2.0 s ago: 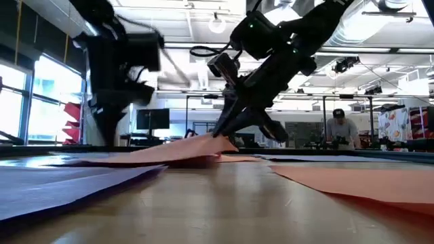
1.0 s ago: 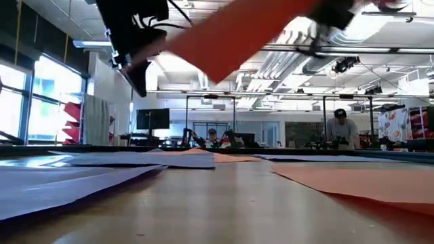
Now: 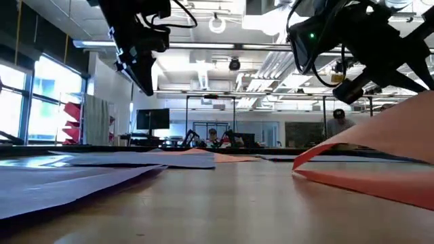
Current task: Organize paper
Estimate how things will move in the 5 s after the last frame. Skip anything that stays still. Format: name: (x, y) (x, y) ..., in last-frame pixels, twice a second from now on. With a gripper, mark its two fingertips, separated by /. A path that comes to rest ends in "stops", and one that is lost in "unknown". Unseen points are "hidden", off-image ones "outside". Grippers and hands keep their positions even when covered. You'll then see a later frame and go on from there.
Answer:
orange paper sheet: (400, 132) (414, 127) (400, 110) (431, 95) (417, 166) (393, 159) (403, 169) (414, 180) (424, 190) stops
orange paper sheet: (392, 185) (395, 186) (392, 187) (392, 187) (392, 187) (385, 186) stops
left gripper: (151, 96)/(149, 94) (152, 96)/(149, 94) (152, 96)/(149, 94) (152, 96)/(149, 94) (152, 96)/(149, 94) (152, 96)/(149, 94) (152, 96)/(149, 94) (152, 96)/(149, 94) (152, 96)/(149, 94) (161, 92)/(159, 91) (169, 89)/(166, 88)
right gripper: (433, 93)/(430, 95) (433, 103)/(433, 106) (416, 89)/(411, 91) (433, 83)/(433, 85) (433, 114)/(429, 115) (418, 115)/(412, 115) (424, 91)/(420, 90) (429, 68)/(427, 65) (433, 44)/(433, 41) outside outside

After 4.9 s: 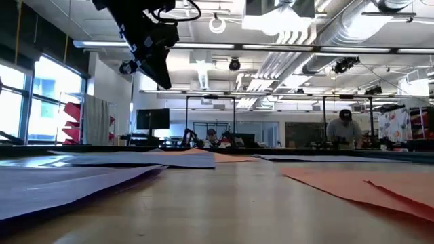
orange paper sheet: (424, 190) (424, 190) (423, 190) (422, 190) (420, 190) (385, 186) (358, 182) (350, 181) (342, 179) stops
orange paper sheet: (383, 186) (383, 186) (383, 186) (383, 186) (383, 186) (349, 179) (324, 175) (322, 174) stops
left gripper: (169, 89)/(166, 88) (169, 89)/(166, 88) (169, 89)/(166, 88) (170, 89)/(167, 87) (196, 90)/(168, 91) (210, 98)/(167, 98) (206, 110)/(171, 109) (201, 123)/(180, 122) (197, 136)/(188, 134) (219, 134)/(216, 132) (223, 134)/(219, 132)
right gripper: outside outside outside outside outside (433, 178)/(433, 172) (433, 170)/(433, 165) (433, 157)/(433, 153) (433, 144)/(433, 142) outside outside

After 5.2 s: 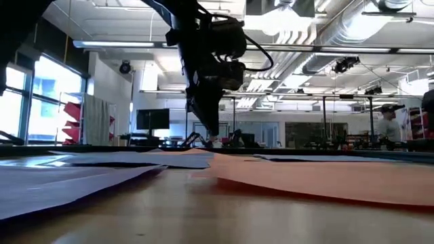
orange paper sheet: (339, 179) (342, 176) (330, 101) (319, 34) hidden (359, 136) (359, 140) (355, 145) (342, 145) (335, 135) (353, 141)
orange paper sheet: (319, 174) (319, 174) (319, 174) (319, 174) (319, 174) (319, 174) (319, 174) (319, 174) (322, 174) (331, 175) (336, 176)
left gripper: (216, 136)/(212, 134) (214, 137)/(211, 135) (218, 97)/(215, 96) (222, 58)/(218, 56) (218, 34)/(215, 33) (218, 34)/(215, 33) (196, 67)/(192, 65) (183, 116)/(180, 114) (189, 164)/(186, 162) (193, 165)/(191, 163) (193, 165)/(191, 163)
right gripper: outside outside outside outside (414, 42)/(388, 42) (401, 67)/(396, 69) (395, 78)/(391, 81) (386, 94)/(382, 97) (369, 106)/(365, 108) (355, 98)/(351, 100) (358, 113)/(354, 115)

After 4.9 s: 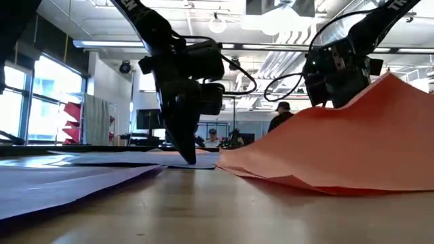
orange paper sheet: (353, 141) (353, 141) (355, 142) (358, 143) (351, 151) (344, 162) (342, 167) (342, 167) (342, 167) (348, 167) (353, 168)
left gripper: (193, 165)/(191, 163) (193, 165)/(191, 163) (195, 164)/(193, 162) (197, 164)/(195, 162) (198, 164)/(195, 162) (194, 155)/(191, 153) (196, 138)/(193, 136) (189, 146)/(186, 144) (206, 170)/(202, 168) (213, 170)/(209, 168) (219, 170)/(215, 168)
right gripper: (359, 113)/(355, 115) (353, 117)/(349, 119) (350, 120)/(346, 121) (348, 123)/(343, 124) (360, 122)/(336, 123) (357, 118)/(334, 112) (378, 94)/(368, 91) (429, 148)/(420, 142) (429, 167)/(422, 165) (431, 166)/(426, 164) (433, 165)/(431, 163)

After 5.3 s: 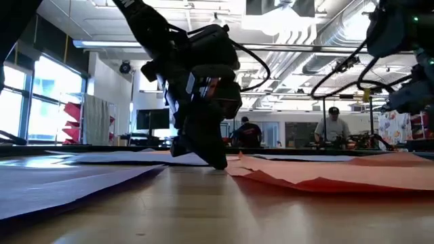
orange paper sheet: (356, 168) (351, 168) (347, 169) (347, 169) (347, 169) (350, 170) (353, 170) (353, 170) (353, 170) (351, 170) (346, 170)
right gripper: (433, 165)/(433, 163) (433, 167)/(429, 165) (433, 165)/(430, 163) (433, 175)/(433, 172) (429, 191)/(426, 187) (422, 153)/(411, 150) outside outside outside outside outside

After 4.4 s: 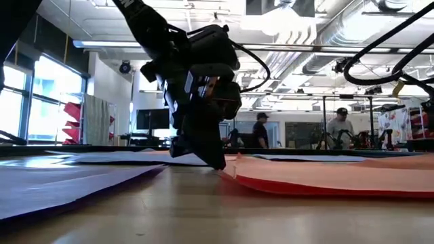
orange paper sheet: (353, 170) (347, 170) (349, 172) (353, 173) (363, 176) (376, 176) (383, 174) stops
orange paper sheet: (340, 178) (338, 178) (341, 181) (346, 184) (357, 187) (370, 185) (378, 182) stops
left gripper: (222, 169)/(218, 167) (222, 169)/(218, 167) (198, 143)/(194, 141) (167, 110)/(164, 108) (144, 84)/(141, 83) (144, 84)/(141, 83) (144, 84)/(141, 83) (131, 102)/(128, 100) (114, 127)/(111, 125) (97, 152)/(94, 150) (125, 118)/(121, 116)
right gripper: outside outside outside outside (414, 183)/(411, 181) (433, 178)/(433, 175) (433, 169)/(433, 167) (340, 71)/(332, 68) (270, 118)/(261, 113) (199, 165)/(191, 159) (199, 165)/(197, 161)

